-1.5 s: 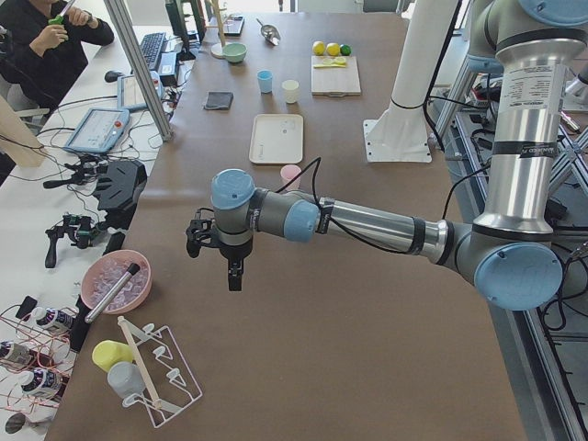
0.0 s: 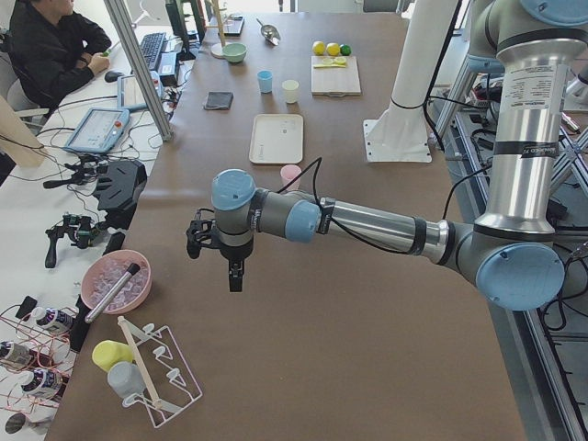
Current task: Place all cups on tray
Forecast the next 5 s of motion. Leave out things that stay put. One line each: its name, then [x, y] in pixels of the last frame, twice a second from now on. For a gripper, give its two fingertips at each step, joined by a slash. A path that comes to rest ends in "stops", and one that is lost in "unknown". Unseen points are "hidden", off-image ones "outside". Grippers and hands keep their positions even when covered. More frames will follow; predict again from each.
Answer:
robot's left gripper: [237, 288]/[239, 258] [239, 291]/[240, 261] [239, 292]/[241, 262] [240, 293]/[242, 262] [242, 294]/[243, 263] [242, 294]/[243, 263] [242, 294]/[243, 263] [241, 292]/[242, 261] [231, 281]/[236, 251] [221, 279]/[229, 250] [220, 282]/[228, 252]
robot's right gripper: [283, 12]/[284, 5] [283, 12]/[284, 5] [283, 12]/[284, 5] [284, 13]/[284, 5] [284, 13]/[284, 5] [283, 12]/[284, 5] [283, 12]/[283, 4] [282, 12]/[282, 4] [276, 15]/[276, 8] [269, 28]/[267, 20] [263, 54]/[263, 45]

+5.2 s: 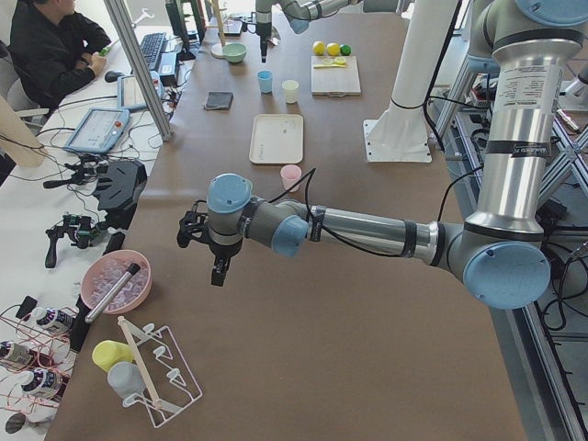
blue cup: [265, 81] [265, 81] [265, 81] [264, 81] [264, 81] [260, 85] [256, 96] [260, 112] [264, 118] stops
robot's left gripper: [219, 281]/[228, 252] [219, 281]/[228, 252] [220, 282]/[228, 253] [220, 282]/[228, 252] [220, 282]/[228, 253] [219, 282]/[228, 252] [218, 281]/[227, 251] [217, 278]/[225, 249] [215, 277]/[224, 248] [220, 247]/[224, 220] [256, 197]/[257, 173]
robot's right gripper: [264, 63]/[264, 55] [267, 70]/[267, 61] [265, 76]/[265, 67] [264, 80]/[264, 72] [264, 78]/[264, 77] [261, 78]/[261, 77] [256, 94]/[256, 94] [261, 109]/[261, 109] [264, 114]/[264, 112] [256, 104]/[259, 95] [246, 76]/[250, 68]

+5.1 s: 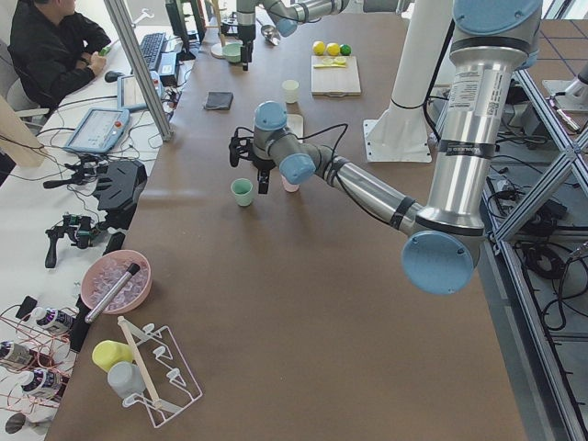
pink cup: [290, 177] [290, 177] [290, 177] [290, 177] [292, 176] [287, 155] [286, 144] stops
robot's left gripper: [261, 193]/[262, 170] [286, 183]/[286, 163] [286, 187]/[287, 170] [290, 190]/[291, 175] [291, 184]/[292, 184] [286, 167]/[286, 166] [288, 146]/[288, 145] [292, 147]/[292, 147] [291, 150]/[291, 149] [289, 152]/[289, 151] [284, 153]/[283, 137]
robot's right gripper: [246, 73]/[250, 65] [248, 57]/[250, 50] [248, 56]/[251, 48] [248, 56]/[251, 48] [248, 55]/[251, 48] [248, 56]/[251, 48] [249, 56]/[252, 48] [252, 55]/[255, 47] [266, 52]/[268, 45] [270, 57]/[273, 49] [273, 63]/[276, 55]

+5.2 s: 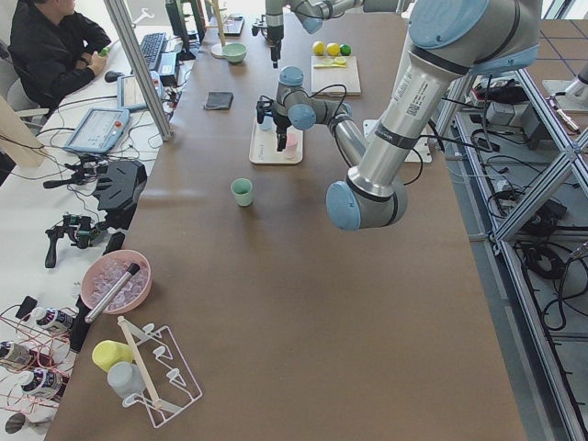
pale yellow cup: hidden [290, 91] [290, 91] [290, 91] [290, 90] [288, 92] [286, 99] [285, 110] [285, 115] stops
robot's left gripper: [279, 152]/[278, 135] [268, 151]/[268, 134] [267, 152]/[267, 135] [267, 152]/[267, 135] [267, 153]/[267, 135] [262, 155]/[263, 138] [252, 165]/[255, 147] [238, 171]/[243, 153] [226, 180]/[232, 161] [222, 188]/[228, 169] [222, 203]/[229, 184]
robot's right gripper: [276, 70]/[279, 61] [286, 83]/[288, 73] [290, 88]/[292, 77] [292, 90]/[293, 81] [292, 87]/[292, 86] [288, 84]/[288, 84] [285, 96]/[285, 96] [285, 106]/[285, 106] [286, 110]/[286, 108] [283, 109]/[286, 100] [276, 96]/[280, 87]

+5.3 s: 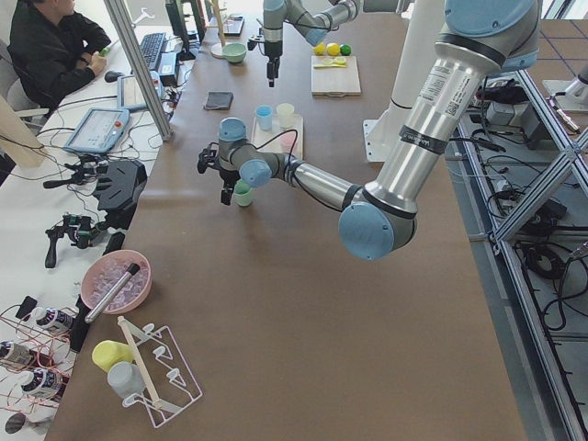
green cup: [242, 192] [240, 191] [239, 189] [238, 180] [239, 154] [247, 150] [256, 147] [264, 144] [263, 144] hidden hidden
robot's left gripper: [227, 204]/[234, 185] [237, 205]/[242, 189] [240, 201]/[241, 198] [232, 189]/[232, 189] [241, 157]/[241, 157] [263, 144]/[263, 144] [270, 147]/[270, 146] [264, 151]/[264, 151] [259, 150]/[260, 143] [235, 164]/[241, 145] [203, 211]/[214, 188]
robot's right gripper: [272, 89]/[276, 80] [268, 84]/[272, 76] [266, 82]/[270, 73] [265, 80]/[269, 71] [267, 76]/[271, 67] [270, 67]/[273, 59] [270, 64]/[273, 55] [270, 63]/[273, 54] [270, 63]/[273, 54] [274, 53]/[275, 45] [282, 28]/[282, 20]

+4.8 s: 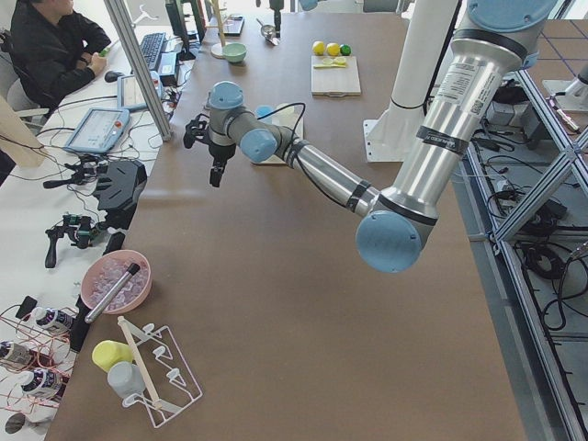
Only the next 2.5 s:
robot's left gripper: [216, 187]/[224, 166] [202, 247]/[214, 222] [221, 292]/[231, 263] [226, 303]/[234, 271] stops
robot's right gripper: [279, 39]/[279, 31] [284, 16]/[284, 9] [288, 4]/outside stops

